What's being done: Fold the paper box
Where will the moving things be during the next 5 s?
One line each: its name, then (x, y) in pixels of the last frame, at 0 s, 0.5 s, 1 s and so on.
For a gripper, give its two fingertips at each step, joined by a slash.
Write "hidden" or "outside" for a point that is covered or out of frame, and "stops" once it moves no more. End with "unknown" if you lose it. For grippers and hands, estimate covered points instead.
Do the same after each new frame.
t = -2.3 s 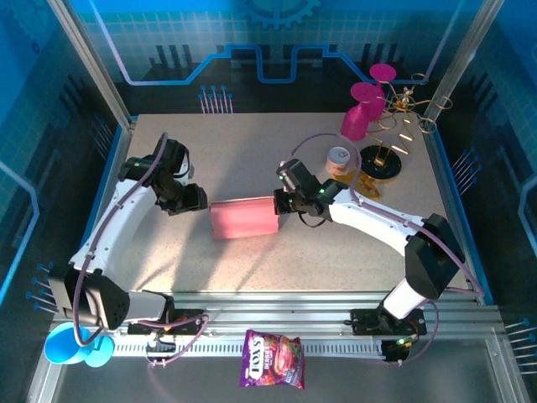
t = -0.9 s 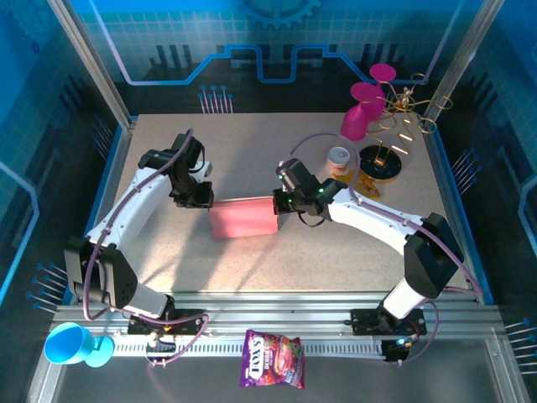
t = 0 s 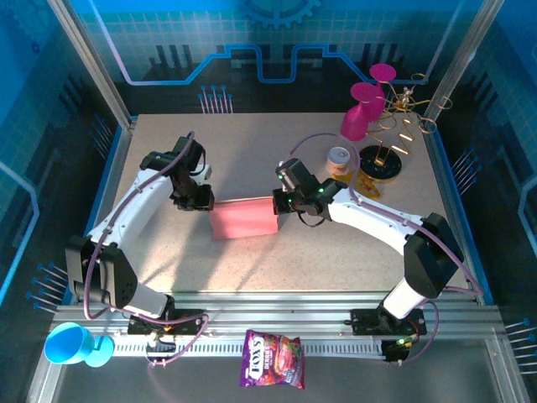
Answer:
robot's left gripper: (202, 208)/(209, 208) (206, 207)/(207, 207) (208, 206)/(208, 206) (212, 204)/(212, 204) (214, 201)/(214, 201) (217, 201)/(217, 201) (218, 207)/(218, 207) (222, 189)/(222, 189) (219, 212)/(220, 212) (218, 203)/(218, 203) (217, 205)/(217, 205)
robot's right gripper: (278, 201)/(279, 201) (278, 201)/(278, 201) (278, 202)/(279, 202) (280, 204)/(281, 204) (282, 206)/(282, 205) (284, 206)/(284, 206) (285, 206)/(285, 206) (286, 193)/(287, 193) (282, 194)/(283, 193) (281, 189)/(281, 189) (279, 190)/(279, 190)

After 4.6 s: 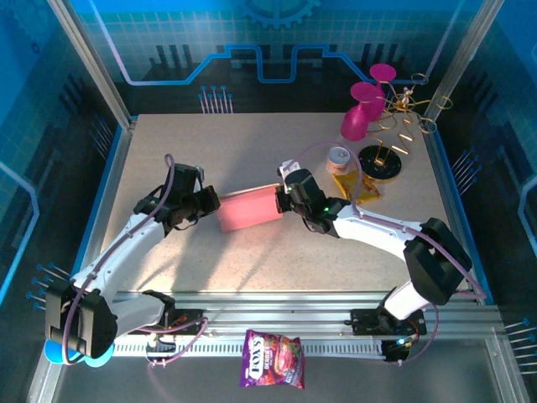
robot's left gripper: (217, 202)/(217, 202) (217, 207)/(217, 207) (216, 210)/(216, 210) (215, 214)/(216, 214) (215, 216)/(216, 216) (215, 216)/(216, 216) (215, 218)/(215, 218) (214, 220)/(215, 220) (205, 229)/(220, 223) (214, 232)/(218, 211) (221, 223)/(217, 205)

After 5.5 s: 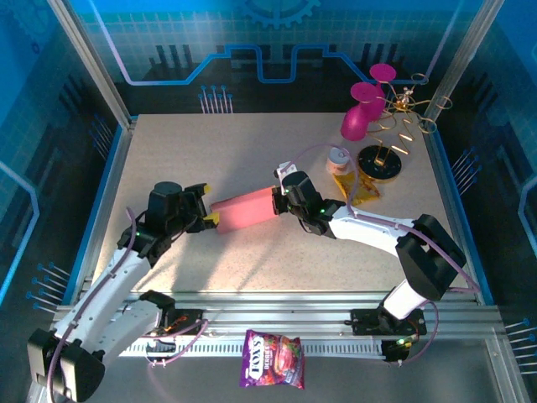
robot's left gripper: (217, 212)/(210, 191) (220, 210)/(215, 191) (219, 210)/(216, 200) (220, 210)/(218, 203) stops
robot's right gripper: (277, 190)/(277, 190) (277, 190)/(277, 190) (276, 190)/(277, 190) (275, 194)/(281, 192) (270, 196)/(287, 196) (278, 182)/(289, 195) (274, 191)/(281, 204) (275, 195)/(278, 201) (277, 195)/(279, 200) (281, 185)/(285, 196) (283, 191)/(286, 197)

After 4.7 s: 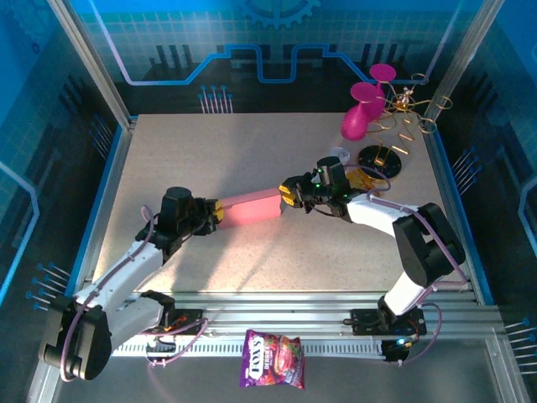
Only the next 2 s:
robot's left gripper: (221, 210)/(220, 206) (225, 221)/(225, 211) (222, 258)/(227, 242) (172, 206)/(196, 187) (166, 207)/(194, 201)
robot's right gripper: (281, 188)/(283, 195) (289, 198)/(292, 203) (308, 225)/(317, 232) (365, 198)/(397, 205) (348, 197)/(377, 194)

